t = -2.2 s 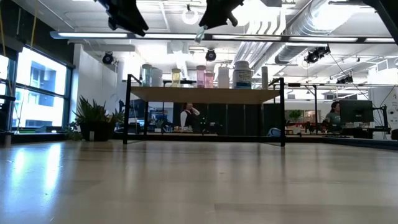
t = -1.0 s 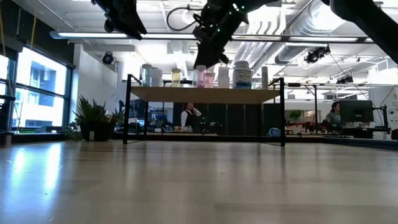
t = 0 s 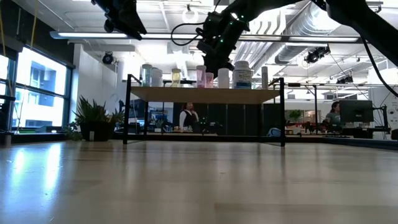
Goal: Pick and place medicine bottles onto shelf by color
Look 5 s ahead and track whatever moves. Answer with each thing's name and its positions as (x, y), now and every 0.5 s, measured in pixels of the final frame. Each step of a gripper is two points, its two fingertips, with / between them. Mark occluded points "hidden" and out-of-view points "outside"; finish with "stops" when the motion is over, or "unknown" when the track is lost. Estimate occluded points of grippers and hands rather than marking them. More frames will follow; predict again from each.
robot's left gripper: (142, 39)/(146, 34) (142, 40)/(146, 35) (142, 40)/(146, 35) (142, 40)/(146, 35) (140, 45)/(142, 41) (140, 46)/(141, 42) (142, 42)/(143, 36) (143, 37)/(141, 30) (143, 35)/(141, 28) (143, 36)/(142, 27) (142, 36)/(144, 26)
robot's right gripper: (203, 81)/(207, 83) (203, 81)/(207, 83) (201, 76)/(207, 79) (202, 61)/(208, 66) (199, 53)/(205, 59) (203, 44)/(210, 48) (217, 38)/(225, 42) (260, 41)/(269, 44) (341, 28)/(350, 33) outside outside

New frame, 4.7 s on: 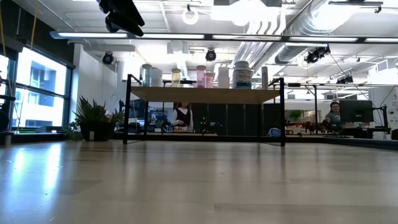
small white medicine bottle: hidden hidden hidden hidden hidden hidden (257, 26) (253, 29) (249, 31) (245, 34) (243, 45)
robot's left gripper: (143, 35)/(144, 26) (142, 36)/(144, 26) (142, 35)/(144, 24) (141, 33)/(144, 22) (141, 33)/(144, 22) (141, 33)/(144, 23) (142, 41)/(144, 35) (141, 45)/(143, 39) (157, 27)/(162, 19) (159, 28)/(165, 23) (166, 45)/(172, 41)
robot's right gripper: outside outside outside outside outside outside (268, 10)/(277, 21) outside/(229, 8) outside/(231, 2) (247, 26)/(251, 29) (247, 39)/(251, 42)

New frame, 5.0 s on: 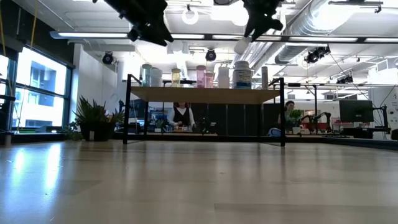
small white medicine bottle: (243, 45) (206, 29) (195, 24) (188, 41) (189, 52) (190, 53) (189, 53) (189, 53) (189, 58) (191, 68) (192, 78)
robot's left gripper: (166, 45)/(172, 41) (175, 29)/(179, 24) (167, 22)/(171, 18) (157, 39)/(161, 35) (167, 41)/(170, 37) (175, 53)/(179, 50) (178, 58)/(182, 55) (179, 58)/(183, 55) (173, 52)/(178, 51) (169, 41)/(173, 39) (169, 41)/(173, 39)
robot's right gripper: (247, 39)/(251, 42) (213, 22)/(217, 27) (200, 18)/(203, 23) (192, 36)/(196, 41) (193, 45)/(197, 49) (194, 46)/(198, 50) (193, 45)/(197, 49) (189, 41)/(193, 46) (189, 46)/(193, 50) (189, 66)/(193, 68) (192, 77)/(196, 78)

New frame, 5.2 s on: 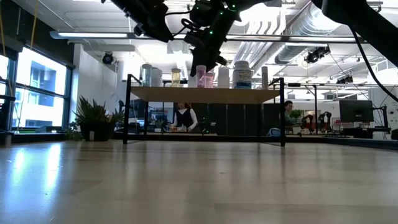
robot's left gripper: (168, 41)/(173, 40) (168, 42)/(172, 41) (164, 44)/(169, 42) (157, 28)/(161, 19) (129, 21)/(130, 9) (114, 34)/(110, 20) (115, 59)/(111, 46) (116, 69)/(113, 58) (116, 69)/(113, 58) (116, 68)/(113, 60) (117, 59)/(114, 52)
robot's right gripper: (192, 77)/(196, 79) (188, 73)/(195, 76) (190, 59)/(198, 63) (199, 41)/(204, 46) (201, 21)/(206, 29) (207, 5)/(213, 14) (247, 2)/(253, 8) (282, 23)/(287, 31) (306, 43)/(309, 54) (307, 61)/(309, 71) (305, 75)/(306, 85)

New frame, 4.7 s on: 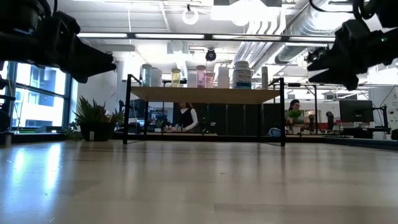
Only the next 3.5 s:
robot's left gripper: (116, 67)/(113, 60) (117, 51)/(113, 44) stops

